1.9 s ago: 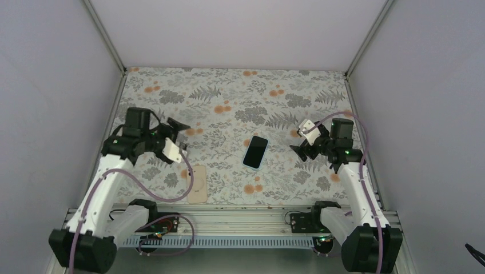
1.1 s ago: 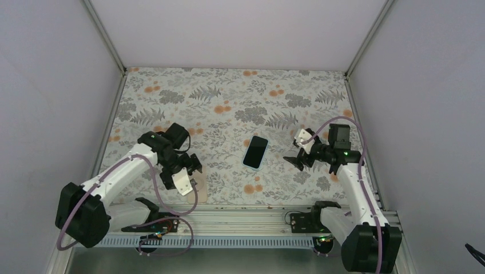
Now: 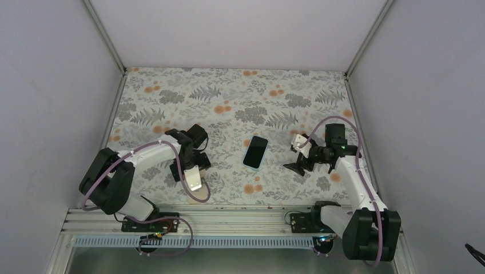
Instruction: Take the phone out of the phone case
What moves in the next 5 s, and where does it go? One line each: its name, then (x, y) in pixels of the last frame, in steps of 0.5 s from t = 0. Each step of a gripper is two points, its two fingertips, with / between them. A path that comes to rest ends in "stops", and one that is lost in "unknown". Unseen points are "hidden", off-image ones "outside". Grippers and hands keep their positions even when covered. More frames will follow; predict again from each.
beige phone case: (197, 184) (197, 184) (199, 183) (206, 178) stops
dark blue phone: (197, 184) (197, 184) (199, 183) (206, 178) stops
robot's left gripper: (206, 169)/(184, 179) (207, 173)/(185, 181) (205, 175)/(188, 181) (220, 149)/(206, 156) (209, 153)/(192, 163) (218, 164)/(196, 173) (249, 150)/(229, 166) (234, 166)/(231, 188) (186, 98)/(198, 117) (147, 90)/(167, 105) (143, 93)/(164, 105)
robot's right gripper: (285, 166)/(292, 143) (285, 167)/(292, 145) (285, 165)/(292, 144) (285, 164)/(292, 142) (285, 158)/(294, 135) (284, 161)/(293, 139) (284, 165)/(293, 143) (284, 168)/(294, 147) (258, 170)/(257, 149) (217, 198)/(216, 197) (206, 201)/(205, 200)

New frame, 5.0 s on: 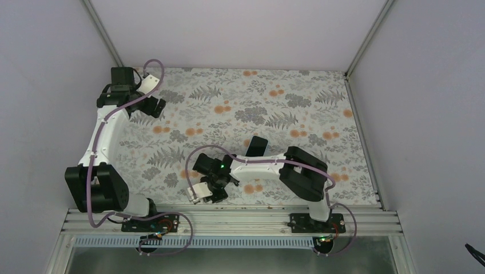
beige phone case: (208, 177) (210, 161) (206, 144) (205, 142) (205, 142) (205, 142) (205, 142) (209, 146) (207, 136) (204, 133) (201, 135)
dark blue phone: (208, 177) (210, 161) (206, 144) (205, 142) (205, 142) (205, 142) (205, 142) (209, 146) (207, 136) (204, 133) (201, 135)
robot's left gripper: (143, 93)/(164, 105) (136, 95)/(158, 106) (136, 94)/(158, 106) (136, 99)/(158, 111) (137, 101)/(159, 113) (138, 102)/(160, 113) (139, 104)/(160, 115) (165, 114)/(175, 137) (182, 127)/(180, 147) (190, 129)/(187, 145) (194, 130)/(191, 144)
robot's right gripper: (206, 201)/(205, 200) (210, 185)/(210, 184) (228, 149)/(228, 148) (229, 158)/(229, 137) (212, 149)/(212, 130) (214, 153)/(216, 135) (215, 154)/(217, 136) (217, 154)/(219, 139) (221, 141)/(221, 128) (219, 141)/(218, 128) (215, 143)/(214, 130)

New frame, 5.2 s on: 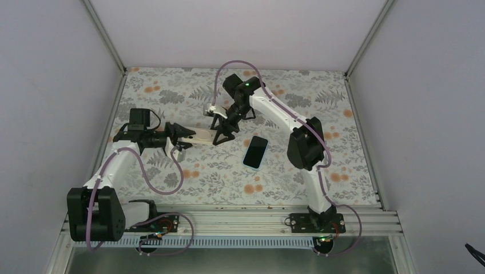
beige phone case: (200, 136) (199, 138) (202, 135) (211, 124) (224, 123) (227, 122) (228, 120) (227, 117) (224, 111) (222, 110) (227, 125)
dark blue phone: (200, 136) (199, 138) (202, 135) (211, 125) (224, 124) (226, 123) (227, 121) (226, 119) (224, 112) (222, 112) (226, 126)
robot's left gripper: (194, 133)/(192, 144) (194, 134)/(194, 136) (196, 136)/(195, 138) (203, 109)/(203, 112) (216, 120)/(215, 123) (216, 121)/(216, 124) (218, 118)/(217, 120) (218, 118)/(217, 120) (215, 111)/(215, 114) (214, 114)/(214, 116) (216, 123)/(216, 125)
robot's right gripper: (214, 144)/(213, 131) (214, 146)/(212, 134) (222, 142)/(222, 124) (250, 123)/(258, 100) (254, 133)/(259, 109) (253, 125)/(254, 104) (251, 126)/(250, 109) (249, 123)/(249, 107) (247, 110)/(247, 96) (248, 101)/(250, 86) (256, 113)/(258, 97)

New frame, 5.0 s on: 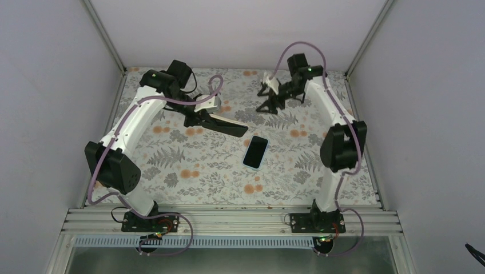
beige phone case: (227, 125) (227, 124) (227, 123) (227, 120) (232, 120) (232, 121) (231, 121) (237, 111) (255, 56) (245, 46) (247, 40)
dark blue phone: (226, 126) (227, 126) (226, 124) (226, 122) (231, 121) (231, 123) (231, 122) (237, 112) (253, 57) (244, 47) (246, 40)
robot's left gripper: (216, 123)/(216, 125) (217, 122)/(217, 124) (216, 121)/(216, 123) (217, 118)/(216, 120) (224, 120)/(224, 123) (226, 120)/(225, 123) (222, 115)/(222, 119) (212, 58)/(213, 92) (216, 50)/(231, 78) (229, 37)/(248, 62) (232, 45)/(249, 68)
robot's right gripper: (256, 112)/(258, 96) (250, 131)/(250, 113) (248, 128)/(249, 112) (249, 123)/(250, 107) (248, 115)/(251, 101) (237, 123)/(236, 107) (231, 123)/(231, 121) (251, 109)/(251, 108) (258, 56)/(259, 56) (249, 51)/(251, 51) (250, 44)/(251, 44)

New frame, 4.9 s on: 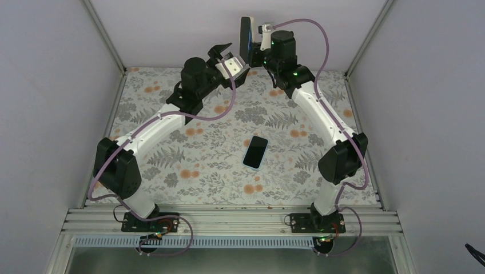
beige phone case: (247, 40) (245, 40) (243, 41) (239, 38) (238, 33) (236, 36) (243, 45) (261, 54) (285, 93) (292, 122) (294, 124)
dark blue phone: (246, 40) (244, 40) (241, 41) (238, 38) (237, 33) (235, 36) (233, 43) (229, 45) (171, 61) hidden hidden
robot's left gripper: (231, 45)/(249, 68) (228, 43)/(246, 64) (228, 43)/(247, 64) (223, 41)/(242, 54) (234, 47)/(240, 51) (224, 48)/(229, 50) (227, 57)/(228, 58) (226, 55)/(227, 56) (165, 74)/(166, 75) (159, 116)/(159, 117) (171, 135)/(173, 147)
robot's right gripper: (250, 45)/(251, 45) (248, 45)/(250, 45) (245, 47)/(247, 47) (241, 44)/(242, 44) (238, 46)/(240, 45) (235, 55)/(236, 54) (233, 63)/(234, 62) (272, 64)/(273, 64) (290, 106)/(291, 105) (299, 130)/(300, 130) (299, 133)/(310, 131)

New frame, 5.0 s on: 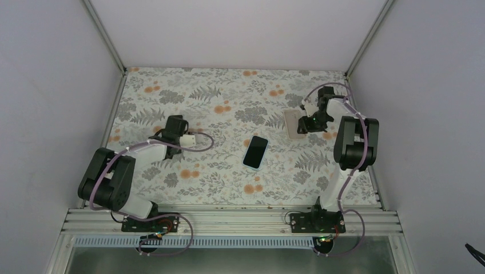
phone in light blue case: (255, 152) (255, 152) (255, 152) (255, 152) (255, 152) (255, 152) (256, 153) (260, 159) (259, 167) stops
robot's left gripper: (171, 133)/(172, 143) (194, 110)/(198, 135) (229, 122)/(229, 122) (240, 142)/(240, 142) (243, 137)/(243, 137) (251, 136)/(251, 137) (254, 138)/(254, 138) (264, 147)/(264, 147) (272, 153)/(272, 154) (226, 81)/(234, 106) (195, 90)/(209, 111)
robot's right gripper: (299, 132)/(309, 131) (306, 122)/(326, 113) (287, 143)/(287, 143) (275, 152)/(276, 151) (271, 154)/(271, 154) (270, 156)/(271, 156) (299, 152)/(300, 152) (310, 155)/(311, 155) (312, 156)/(317, 153) (284, 171)/(292, 151) (265, 176)/(271, 156)

